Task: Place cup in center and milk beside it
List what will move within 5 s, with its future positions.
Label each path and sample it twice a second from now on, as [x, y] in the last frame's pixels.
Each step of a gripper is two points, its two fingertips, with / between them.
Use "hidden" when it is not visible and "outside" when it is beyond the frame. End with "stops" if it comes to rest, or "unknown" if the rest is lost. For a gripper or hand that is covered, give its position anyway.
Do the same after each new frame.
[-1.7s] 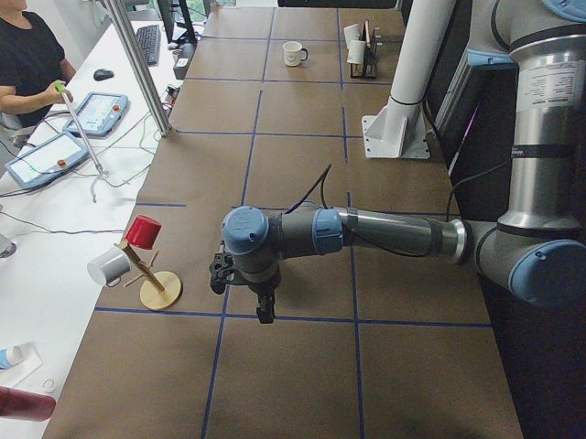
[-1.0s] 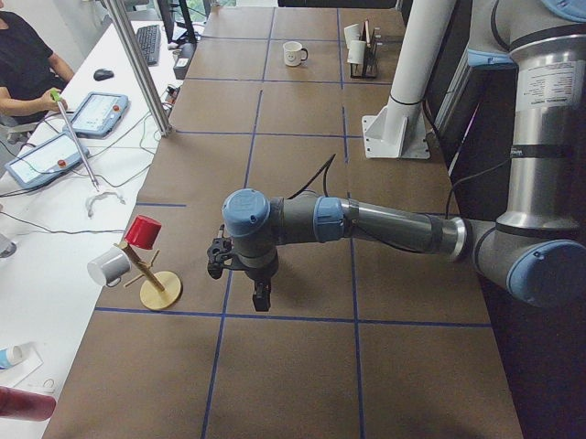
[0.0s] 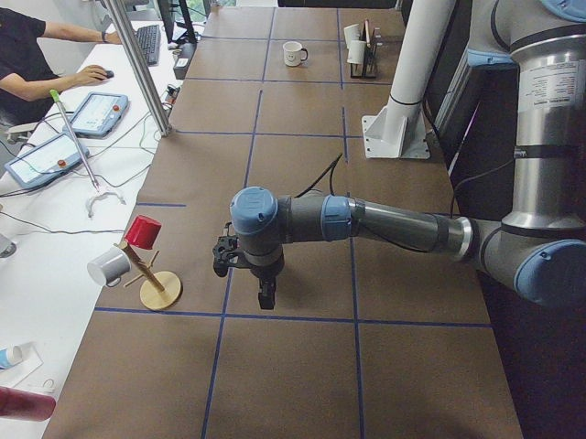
white mug with dark handle: [294, 54] [294, 54] [294, 54] [294, 54] [294, 56] [293, 64] [284, 95] [278, 113] [274, 120] stops
robot's left gripper: [271, 304]/[274, 270] [270, 300]/[274, 267] [271, 298]/[275, 264] [272, 296]/[275, 263] [271, 296]/[275, 262] [271, 292]/[274, 258] [271, 290]/[274, 257] [271, 289]/[274, 256] [269, 253]/[272, 220] [272, 216]/[276, 188] [256, 229]/[261, 205]
robot's right gripper: [306, 8]/[304, 3] [301, 25]/[300, 19] [294, 45]/[294, 39] [294, 54]/[293, 48] [294, 54]/[294, 53] [292, 72]/[292, 72] [282, 103]/[282, 103] [276, 115]/[276, 114] [275, 111]/[279, 105] [274, 75]/[280, 69] [283, 62]/[287, 56]

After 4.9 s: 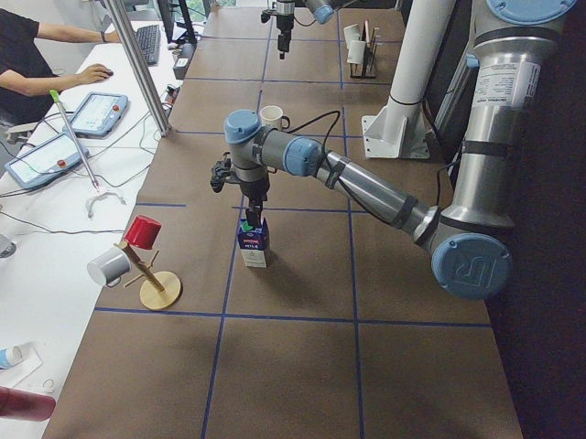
blue and white milk carton: [254, 242] [254, 242] [254, 242] [254, 242] [252, 218] [251, 190] [255, 167] [262, 146] [270, 125] stops
robot's left gripper: [260, 227]/[265, 203] [245, 237]/[252, 212] [249, 238]/[255, 214] [253, 243]/[259, 219] [250, 240]/[255, 221] [245, 187]/[246, 178] [272, 136]/[272, 130] [272, 119]/[272, 112] [270, 116]/[270, 110] stops
robot's right gripper: [283, 62]/[287, 56] [285, 61]/[289, 55] [285, 61]/[289, 55] [285, 62]/[289, 55] [286, 62]/[289, 56] [286, 61]/[290, 55] [291, 49]/[293, 42] stops

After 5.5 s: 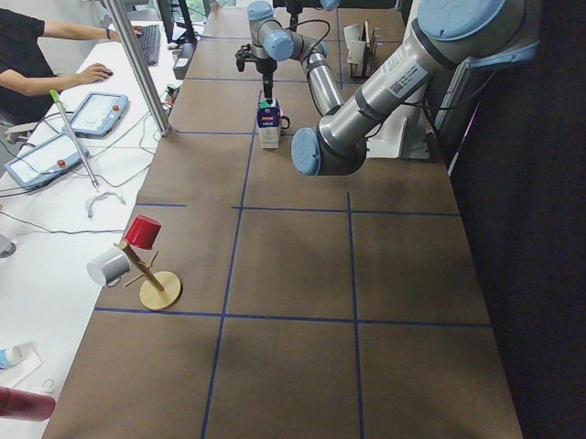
robot's left gripper: [271, 100]/[271, 85] [269, 113]/[272, 97] [260, 170]/[270, 152] [235, 243]/[251, 217] [236, 290]/[250, 258] [245, 299]/[255, 266] [259, 307]/[267, 274] [272, 307]/[278, 273] stops
robot's right gripper: [293, 45]/[294, 38] [292, 40]/[294, 33] [293, 19]/[293, 13] [297, 3]/outside [299, 1]/outside [302, 3]/outside stops

